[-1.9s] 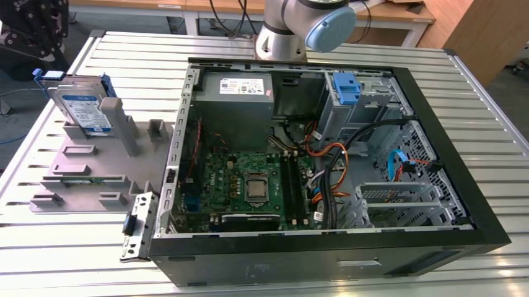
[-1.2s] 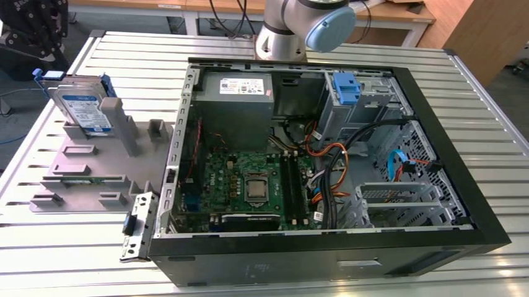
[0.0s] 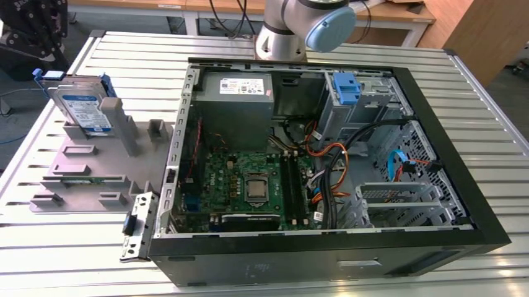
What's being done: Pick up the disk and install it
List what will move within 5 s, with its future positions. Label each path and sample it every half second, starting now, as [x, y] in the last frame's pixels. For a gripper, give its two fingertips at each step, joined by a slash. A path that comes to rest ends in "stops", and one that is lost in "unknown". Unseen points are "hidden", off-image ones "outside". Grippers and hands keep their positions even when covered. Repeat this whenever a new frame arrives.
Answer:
black gripper: [65, 68]/[63, 54] [65, 68]/[63, 55] [65, 68]/[63, 56] [64, 69]/[62, 58] [64, 71]/[63, 61] [66, 73]/[66, 65] [68, 74]/[68, 67] [69, 74]/[70, 68] [70, 75]/[72, 69] stops

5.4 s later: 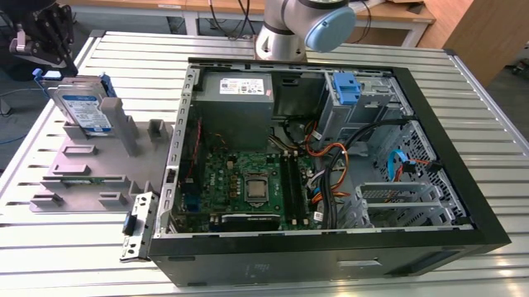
black gripper: [72, 76]/[74, 70] [72, 76]/[74, 70] [72, 76]/[74, 70] [71, 77]/[75, 70] [67, 80]/[77, 67] [64, 82]/[78, 64] [63, 85]/[79, 63] [65, 88]/[80, 66] [66, 92]/[81, 69] [68, 95]/[82, 73] [69, 99]/[83, 76]

